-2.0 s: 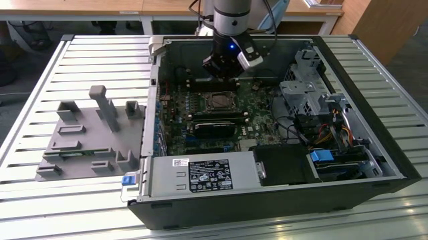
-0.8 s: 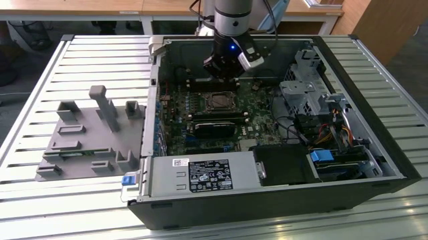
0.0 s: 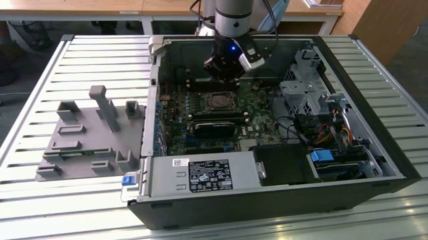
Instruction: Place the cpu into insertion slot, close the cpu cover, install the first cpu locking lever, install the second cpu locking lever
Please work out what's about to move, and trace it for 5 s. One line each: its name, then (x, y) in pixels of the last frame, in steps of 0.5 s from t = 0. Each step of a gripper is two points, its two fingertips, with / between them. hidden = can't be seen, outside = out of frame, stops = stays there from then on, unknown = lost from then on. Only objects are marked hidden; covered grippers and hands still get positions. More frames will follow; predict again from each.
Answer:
metal cpu locking lever: (230, 87) (230, 87) (230, 87) (230, 88) (230, 88) (231, 89) (231, 89) (231, 91) (232, 93) (232, 95) (232, 97)
gripper: (225, 92)/(225, 92) (225, 92)/(225, 92) (225, 91)/(225, 91) (226, 87)/(226, 87) (226, 88)/(226, 88) (227, 92)/(227, 92) (227, 93)/(227, 93) (227, 95)/(227, 95) (228, 99)/(228, 99) stops

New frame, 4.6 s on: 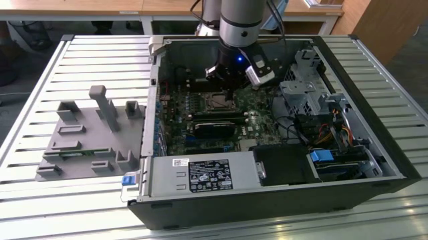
gripper: (228, 102)/(228, 102) (228, 102)/(228, 102) (228, 103)/(228, 103) (228, 104)/(228, 104) (228, 107)/(228, 107) (226, 108)/(225, 108) (222, 108)/(221, 108) (219, 110)/(219, 110) (218, 111)/(218, 111) (217, 111)/(217, 111) (214, 111)/(214, 111)

